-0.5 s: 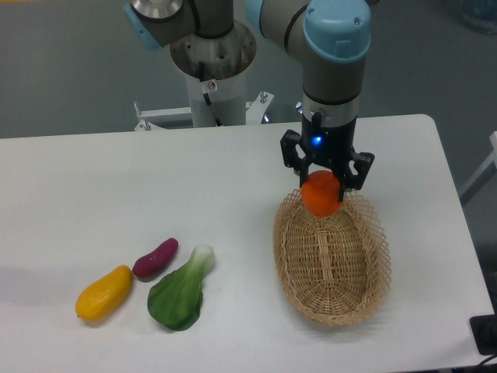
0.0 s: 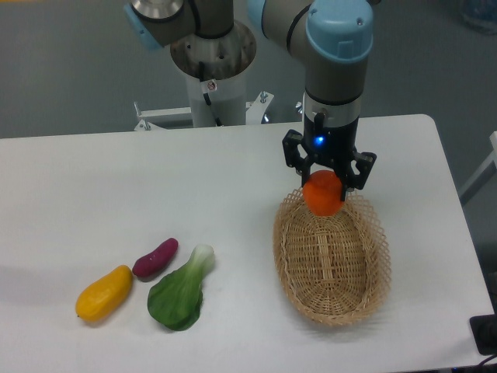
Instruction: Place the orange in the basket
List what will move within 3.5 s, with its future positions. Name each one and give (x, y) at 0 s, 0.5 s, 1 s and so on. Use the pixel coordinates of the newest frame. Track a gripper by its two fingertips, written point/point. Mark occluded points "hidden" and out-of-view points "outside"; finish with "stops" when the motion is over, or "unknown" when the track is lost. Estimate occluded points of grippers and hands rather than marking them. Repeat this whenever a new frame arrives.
orange: (324, 193) (340, 214) (357, 235) (355, 264) (345, 277) (333, 286) stops
gripper: (334, 198)/(309, 189) (346, 196)/(321, 187) (366, 229)/(341, 222) (374, 265)/(350, 262) (347, 284)/(325, 281) (347, 284)/(316, 279) (357, 284)/(312, 276) (367, 284)/(321, 277)

